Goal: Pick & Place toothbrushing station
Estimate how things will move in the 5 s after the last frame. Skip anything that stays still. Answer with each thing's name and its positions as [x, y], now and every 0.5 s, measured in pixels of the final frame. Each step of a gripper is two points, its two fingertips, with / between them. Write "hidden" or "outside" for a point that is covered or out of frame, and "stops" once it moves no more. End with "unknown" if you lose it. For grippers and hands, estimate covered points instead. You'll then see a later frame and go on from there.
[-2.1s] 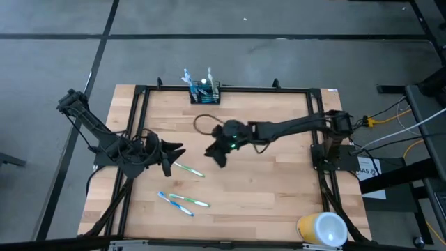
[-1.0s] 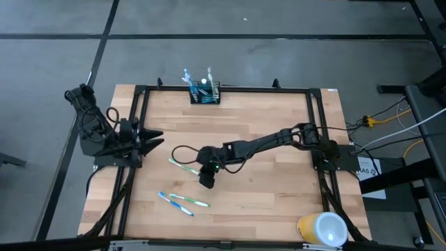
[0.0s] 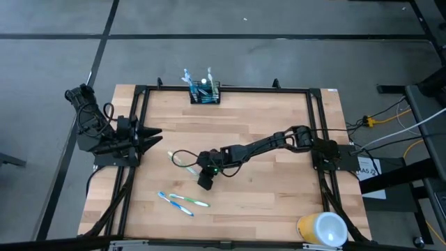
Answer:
green and white toothbrush: [183, 164] [186, 162] [186, 162] [186, 162] [186, 162] [187, 161] [191, 159] [194, 158] [194, 158] [195, 158] [202, 151]
robot's left gripper: [163, 131]/[163, 137] [161, 126]/[162, 131] [170, 149]/[171, 153] [170, 154]/[178, 155] [174, 152]/[182, 148] [172, 157]/[180, 154] [177, 151]/[185, 148] [186, 145]/[194, 142] [187, 142]/[194, 139] [187, 142]/[190, 141] [193, 141]/[194, 141]
robot's right gripper: [203, 173]/[203, 172] [214, 169]/[215, 168] [241, 178]/[241, 177] [287, 176]/[287, 175] [303, 187]/[302, 186] [314, 185]/[313, 183] [315, 181]/[314, 179] stops

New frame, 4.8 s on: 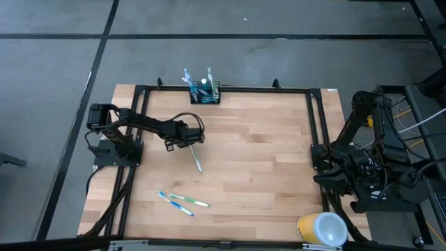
green and white toothbrush: [196, 158] [212, 142] [214, 104] [211, 85] [213, 78] [214, 76] [215, 77] [217, 80] stops
robot's left gripper: [190, 142]/[191, 142] [206, 125]/[206, 125] [204, 82]/[205, 82] [204, 71]/[204, 71] [217, 58]/[218, 58] [216, 56]/[216, 56] [218, 59]/[219, 59] [221, 66]/[223, 68] [217, 65]/[224, 69] [187, 115]/[193, 119] [167, 176]/[172, 176]
robot's right gripper: [314, 179]/[313, 178] [314, 179]/[314, 177] [313, 175]/[312, 174] [312, 176]/[311, 175] [307, 176]/[307, 175] [305, 174]/[304, 173] [303, 173]/[303, 171] [303, 173]/[303, 171] [303, 173]/[303, 171] [303, 175]/[302, 174] [301, 180]/[301, 179]

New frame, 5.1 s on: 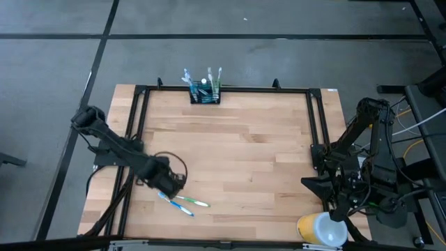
green and white toothbrush: [190, 200] [190, 200] [190, 199] [194, 196] [200, 191] [204, 188] [204, 188] [206, 185] [217, 172] [218, 124] [219, 75]
robot's left gripper: [164, 183]/[169, 184] [170, 196]/[178, 196] [175, 199]/[182, 199] [180, 193]/[186, 193] [191, 178]/[198, 177] [207, 169]/[213, 170] [212, 171]/[218, 174] [216, 173]/[220, 177] [225, 158]/[225, 158] [220, 82]/[221, 82] [220, 60]/[220, 60]

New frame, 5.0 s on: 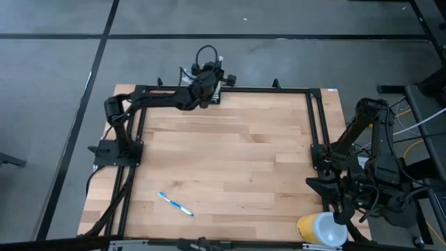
green and white toothbrush: [219, 75] [217, 80] [214, 85] [214, 89] stops
robot's left gripper: [220, 60]/[220, 60] [218, 63]/[218, 63] [214, 75]/[215, 75] [216, 80]/[220, 81] [204, 100]/[212, 103] [168, 172]/[173, 172] [165, 197]/[169, 199] [161, 184]/[161, 191] [155, 192]/[154, 197] [162, 191]/[162, 194] [161, 192]/[161, 195]
robot's right gripper: [306, 181]/[306, 179] [306, 180]/[306, 179] [305, 178]/[304, 177] [304, 178]/[304, 176] [306, 180]/[306, 178] [305, 183]/[305, 182] [304, 189]/[303, 187] [301, 185]/[301, 183] [294, 189]/[294, 188] stops

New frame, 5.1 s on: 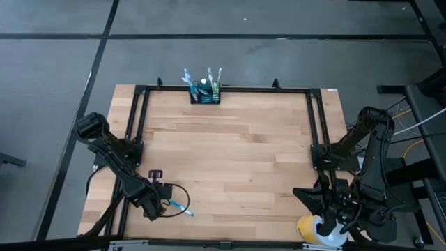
blue and white toothbrush: [176, 204] [180, 206] [183, 207] [185, 208] [187, 210] [196, 203] [201, 198] stops
robot's left gripper: [162, 193]/[161, 195] [159, 197]/[159, 197] [178, 201]/[178, 201] [166, 196]/[167, 197] [164, 214]/[168, 215] [192, 187]/[195, 188] [199, 177]/[202, 180] [202, 181]/[207, 184] [208, 171]/[212, 173] [206, 176]/[207, 177] [200, 179]/[206, 183]

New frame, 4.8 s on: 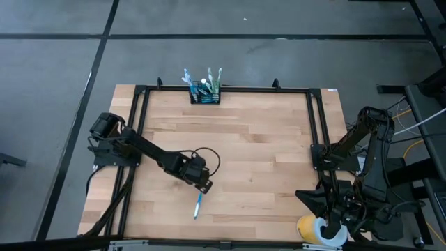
blue and white toothbrush: [199, 200] [201, 199] [205, 165] [199, 120] [190, 99] [197, 88] [196, 81] [197, 84] [195, 87] stops
robot's left gripper: [199, 179]/[204, 183] [202, 181]/[206, 183] [215, 158]/[215, 158] [191, 100]/[192, 100] [171, 88]/[171, 88] [199, 75]/[199, 75] [192, 62]/[193, 62] [199, 75]/[199, 75] [196, 84]/[198, 85] [193, 77]/[199, 82] [176, 83]/[180, 92]
robot's right gripper: [296, 193]/[296, 191] [296, 193]/[296, 191] [296, 193]/[296, 191] [294, 196]/[294, 195] [293, 198]/[293, 197] [292, 197]/[292, 195] [290, 194]/[290, 193] [288, 192]/[288, 190] [288, 192]/[288, 190] [288, 192]/[289, 190] [299, 154]/[300, 152]

